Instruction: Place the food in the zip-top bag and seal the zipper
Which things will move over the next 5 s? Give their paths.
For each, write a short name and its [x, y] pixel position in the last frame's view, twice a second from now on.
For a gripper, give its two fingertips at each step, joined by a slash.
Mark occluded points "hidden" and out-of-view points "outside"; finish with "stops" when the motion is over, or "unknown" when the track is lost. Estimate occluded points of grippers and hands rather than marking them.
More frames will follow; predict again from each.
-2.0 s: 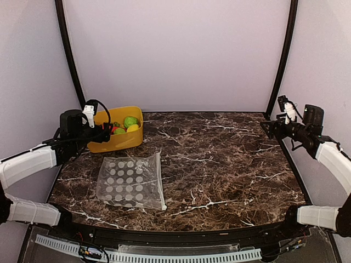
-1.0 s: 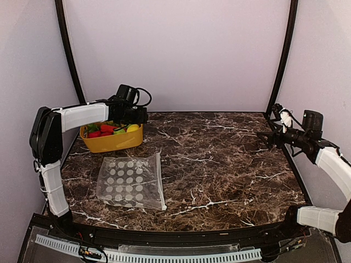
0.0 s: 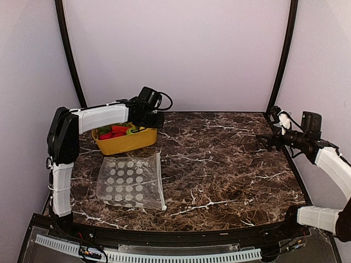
yellow plastic basket: [125, 132] [160, 140] [191, 155] [190, 155] [190, 155] [192, 155] [205, 155] [229, 155] [227, 158] stops
clear dotted zip-top bag: [132, 182] [132, 186] [136, 192] stops
orange carrot with green leaves: [118, 129] hidden hidden [185, 150] [185, 150] [187, 149] [201, 147] [228, 148] [227, 152] stops
green pear: [132, 133] [167, 146] hidden [195, 165] [195, 165] [196, 165] [204, 164] [221, 163] [217, 166] stops
round red fruit: [119, 136] [151, 147] hidden [178, 161] [178, 161] [179, 160] [189, 156] [214, 152] [212, 154] stops
red apple: [106, 136] [137, 145] hidden [169, 152] [169, 152] [171, 150] [189, 145] [221, 142] [222, 145] stops
green grapes: [124, 126] hidden hidden [191, 147] [191, 147] [194, 147] [211, 148] [238, 152] [237, 157] stops
round green cabbage: hidden hidden hidden [216, 156] [216, 156] [217, 157] [227, 163] [245, 170] [240, 176] stops
yellow lemon: [146, 130] hidden hidden [211, 169] [211, 169] [211, 170] [216, 173] [228, 176] [222, 179] stops
small green cucumber: hidden hidden hidden hidden hidden hidden hidden [213, 170] [207, 171] stops
robot's left gripper: [158, 124]/[162, 124] [193, 141]/[197, 143] [215, 171]/[222, 180] [125, 116]/[148, 123] [100, 127]/[123, 127] [105, 128]/[127, 128] [106, 129]/[128, 130] [108, 132]/[130, 137] [126, 122]/[146, 134] [159, 169]/[173, 189] [158, 186]/[170, 197]
robot's right gripper: [257, 136]/[269, 124] [258, 135]/[271, 123] [257, 130]/[268, 118] [225, 124]/[231, 115] [207, 137]/[211, 131] [205, 136]/[205, 136] [225, 140]/[225, 139] [249, 154]/[252, 154] [247, 139]/[255, 139] [252, 138]/[258, 132] [254, 144]/[261, 136]

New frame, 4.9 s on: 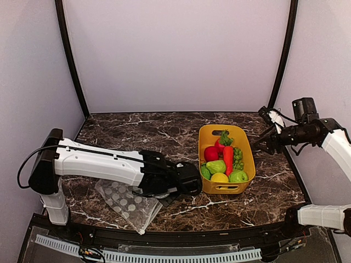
clear dotted zip-top bag: [136, 192] [136, 192] [136, 192] [135, 189] [136, 164] [144, 142] [153, 133] [153, 135] [157, 136] [147, 140] [140, 141]
robot's left gripper: [157, 184]/[169, 195] [154, 192]/[164, 200] [152, 195]/[160, 202] [153, 193]/[153, 193] [141, 152]/[142, 152] [147, 128]/[148, 128] [151, 125]/[151, 125] [154, 125]/[155, 125] [148, 128]/[149, 128] [144, 130]/[144, 130] [134, 132]/[134, 133]
robot's right gripper: [254, 145]/[261, 136] [254, 145]/[260, 137] [254, 144]/[260, 136] [253, 142]/[259, 134] [241, 136]/[244, 129] [187, 116]/[192, 112] [160, 125]/[166, 123] [166, 125]/[169, 124] [180, 119]/[180, 119] [167, 132]/[172, 128] [204, 136]/[205, 127]

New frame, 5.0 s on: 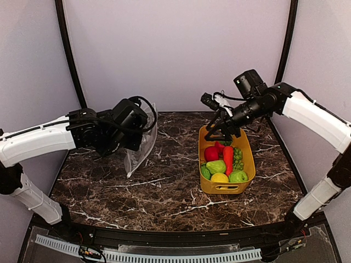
clear dotted zip-top bag: [139, 141] [149, 149] [153, 149] [154, 145] [156, 142] [158, 142] [160, 143] [169, 137] [180, 131] [182, 126] [180, 131]
orange carrot with green leaves: [227, 153] [227, 153] [227, 153] [227, 153] [227, 154] [228, 149] [230, 137] [221, 108] [198, 85] [186, 84] [184, 109]
robot's left gripper: [133, 132]/[133, 132] [148, 139]/[149, 139] [158, 147]/[158, 147] [155, 136]/[156, 136] [155, 135]/[155, 135] [155, 134]/[156, 134] [157, 138]/[158, 138] [166, 130]/[167, 130] [176, 121]/[177, 121] [176, 116]/[177, 116] [173, 119]/[174, 119]
robot's right gripper: [206, 139]/[207, 129] [220, 146]/[224, 138] [225, 145]/[232, 141] [226, 150]/[234, 147] [224, 153]/[232, 151] [223, 152]/[230, 150] [230, 127]/[236, 125] [225, 95]/[231, 93] [198, 71]/[202, 69] [186, 78]/[191, 75] [177, 104]/[182, 102]

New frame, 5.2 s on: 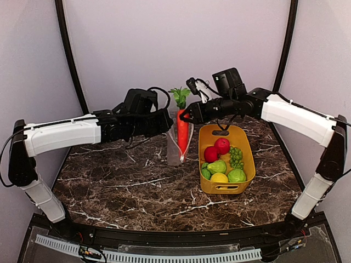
clear dotted zip-top bag: [179, 134] [174, 135] [169, 131] [165, 139] [162, 147] [158, 151] [156, 155] [155, 155] [155, 155] [156, 155] [158, 156]
orange carrot with green leaves: [182, 122] [172, 145] [163, 156] [156, 160] [150, 163] [146, 166] [144, 169] [144, 168] [144, 168] [145, 169] [147, 171]
robot's left gripper: [171, 122]/[172, 122] [173, 124]/[173, 124] [164, 121]/[164, 121] [154, 127]/[155, 127] [156, 140]/[157, 140] [151, 143]/[152, 144] [150, 146]/[150, 146] [150, 147]/[150, 147] [151, 148]/[151, 148] [152, 148]/[153, 148] [157, 149]/[158, 149]
robot's right gripper: [181, 117]/[186, 115] [177, 119]/[189, 118] [197, 96]/[209, 93] [218, 120]/[226, 111] [218, 138]/[225, 129] [223, 151]/[226, 143] [222, 166]/[223, 158] [217, 171]/[219, 158] [217, 171]/[221, 157] [221, 160]/[223, 152] [220, 160]/[224, 146]

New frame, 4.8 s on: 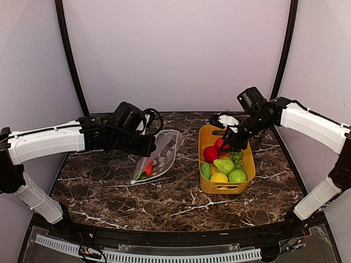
clear dotted zip-top bag: [157, 156] [160, 158] [160, 158] [163, 157] [174, 153] [185, 148] [183, 146] [181, 143] [179, 141] [180, 137] [177, 132]
orange carrot with green leaves: [147, 170] [148, 172] [148, 173] [150, 171] [160, 168] [175, 169] [174, 168] [174, 167] [173, 166] [175, 163] [172, 159]
green pear: [224, 166] [222, 167] [223, 167] [221, 152] [209, 128] [192, 116] [185, 127] [179, 138] [172, 149] [172, 149] [171, 146]
robot's left gripper: [155, 148]/[155, 148] [158, 150]/[158, 150] [158, 151]/[158, 151] [160, 150]/[161, 150] [178, 144]/[179, 144] [181, 134]/[181, 134] [176, 129]/[176, 129] [174, 124]/[175, 123] [171, 129]/[171, 129] [169, 131]/[170, 131] [166, 121]/[166, 121]
robot's right gripper: [221, 150]/[224, 140] [223, 168]/[228, 153] [224, 173]/[228, 162] [225, 152]/[228, 142] [210, 131]/[208, 124] [193, 123]/[193, 118] [191, 128]/[195, 123] [183, 132]/[190, 125] [192, 125]/[200, 118] [193, 127]/[193, 127] [192, 122]/[194, 120]

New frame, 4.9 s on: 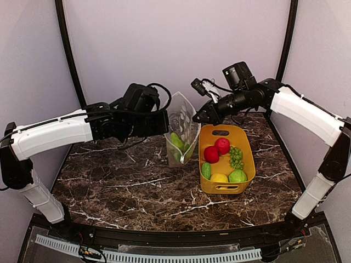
clear dotted zip-top bag: [182, 130] [163, 140] [163, 145] [162, 148] [161, 149] [162, 151] [162, 153] [162, 152] [164, 153] [167, 154] [171, 155]
orange carrot with green leaves: [179, 157] [152, 165] [154, 168] [153, 170] [152, 171] [152, 172] [153, 172] [153, 172] [153, 172] [154, 174] [156, 173]
green pear: [178, 144] [151, 151] [159, 155] [161, 156] [161, 157] [162, 158] [163, 158] [163, 158] [163, 158] stops
round red fruit: [212, 155] [212, 155] [212, 155] [212, 155] [212, 155] [212, 155] [212, 155] [210, 155] [208, 140] [207, 120] [196, 108]
robot's left gripper: [167, 123]/[167, 123] [155, 130]/[155, 130] [153, 138]/[154, 138] [152, 141]/[152, 141] [152, 141]/[152, 141] [152, 141]/[153, 141] [154, 143]/[154, 143] [155, 143]/[156, 143] [157, 142]/[157, 142] [158, 143]/[158, 143] [164, 143]/[165, 143]
robot's right gripper: [193, 120]/[194, 119] [203, 122]/[209, 115] [215, 147]/[219, 134] [214, 159]/[216, 143] [211, 158]/[212, 142] [211, 157]/[212, 146] [215, 146]/[216, 133] [213, 160]/[214, 144] [211, 160]/[212, 148] [215, 136]/[217, 125] [201, 118]/[198, 105]

